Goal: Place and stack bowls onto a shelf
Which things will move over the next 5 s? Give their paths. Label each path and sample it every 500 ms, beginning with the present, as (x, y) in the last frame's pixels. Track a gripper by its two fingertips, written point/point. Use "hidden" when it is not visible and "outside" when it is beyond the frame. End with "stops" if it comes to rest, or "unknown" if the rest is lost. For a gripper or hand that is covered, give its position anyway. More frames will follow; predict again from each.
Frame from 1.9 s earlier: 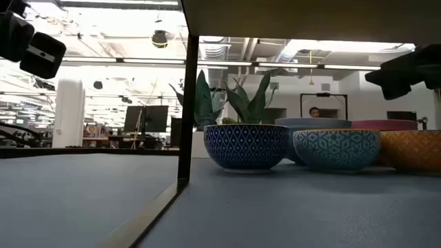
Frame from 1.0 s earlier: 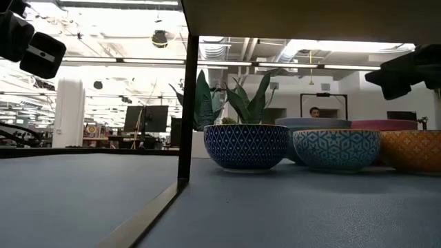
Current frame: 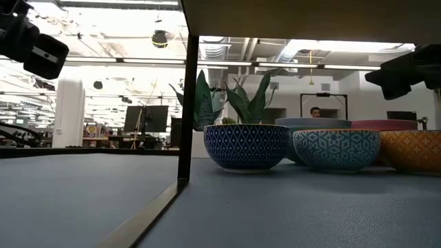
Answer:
left gripper: (63, 50)/(56, 68) (77, 42)/(73, 59) (91, 34)/(90, 51) (103, 26)/(104, 43) (101, 16)/(105, 34) outside outside outside outside outside outside
right gripper: (365, 75)/(366, 79) (363, 57)/(364, 63) (360, 39)/(361, 48) (359, 23)/(361, 35) outside outside (411, 53)/(431, 61) (420, 84)/(437, 89) (425, 121)/(440, 123) (423, 141)/(440, 142) (417, 148)/(433, 150)

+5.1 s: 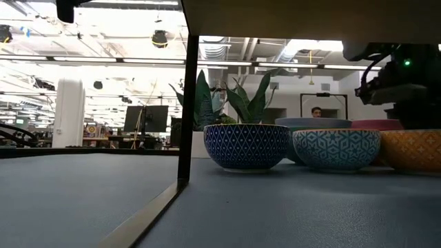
orange patterned bowl: (424, 152) (418, 152) (405, 134) (398, 84) hidden hidden hidden hidden hidden hidden hidden
light blue star-patterned bowl: (336, 150) (330, 149) (326, 149) stops
right gripper: (416, 149)/(431, 151) (422, 146)/(427, 147) (420, 123)/(425, 125) (416, 77)/(420, 79) outside outside outside outside outside outside outside

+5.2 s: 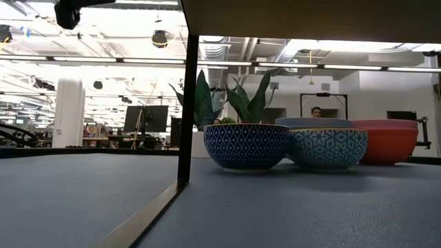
red striped bowl: hidden hidden hidden hidden hidden hidden hidden (239, 96) (234, 41) hidden hidden
left gripper: (114, 0)/(116, 1) (115, 0)/(116, 3) (115, 0)/(113, 14) (115, 0)/(112, 19) (114, 0)/(112, 20) (114, 0)/(112, 21) (114, 0)/(111, 23) (114, 0)/(111, 24) (114, 0)/(111, 25) (114, 1)/(110, 27) (114, 2)/(109, 30)
right gripper: outside outside (248, 58)/(254, 57) (250, 107)/(257, 110) (247, 131)/(255, 134) (243, 145)/(251, 147) (243, 133)/(250, 134) (241, 89)/(246, 90) (237, 33)/(242, 34) outside outside

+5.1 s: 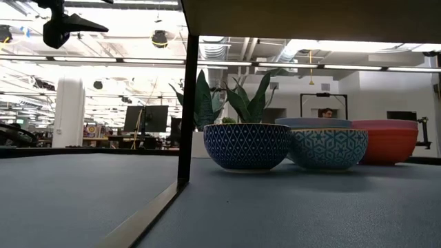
light blue star-patterned bowl: (326, 149) (326, 149) (326, 149) (326, 149) (326, 149) (326, 149) (326, 149) (326, 149) (326, 149) (331, 148) (339, 144)
left gripper: (114, 3)/(109, 30) (114, 3)/(109, 30) (114, 3)/(109, 30) (114, 3)/(109, 30) (114, 3)/(109, 30) (114, 4)/(109, 31) (114, 6)/(108, 32) (114, 8)/(107, 34) stops
right gripper: outside outside outside outside outside outside outside (356, 55)/(360, 47) (358, 116)/(364, 118) (352, 131)/(358, 133) (353, 135)/(358, 137)

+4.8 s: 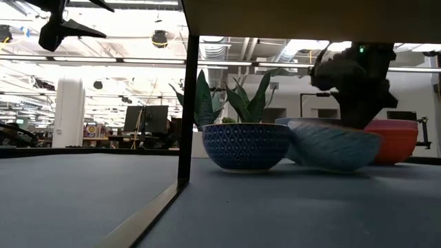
light blue star-patterned bowl: (334, 147) (332, 111) (318, 64) hidden hidden hidden hidden hidden hidden hidden hidden
right gripper: (349, 140)/(355, 142) (345, 102)/(350, 104) (331, 56)/(336, 59) outside outside outside outside outside outside outside outside

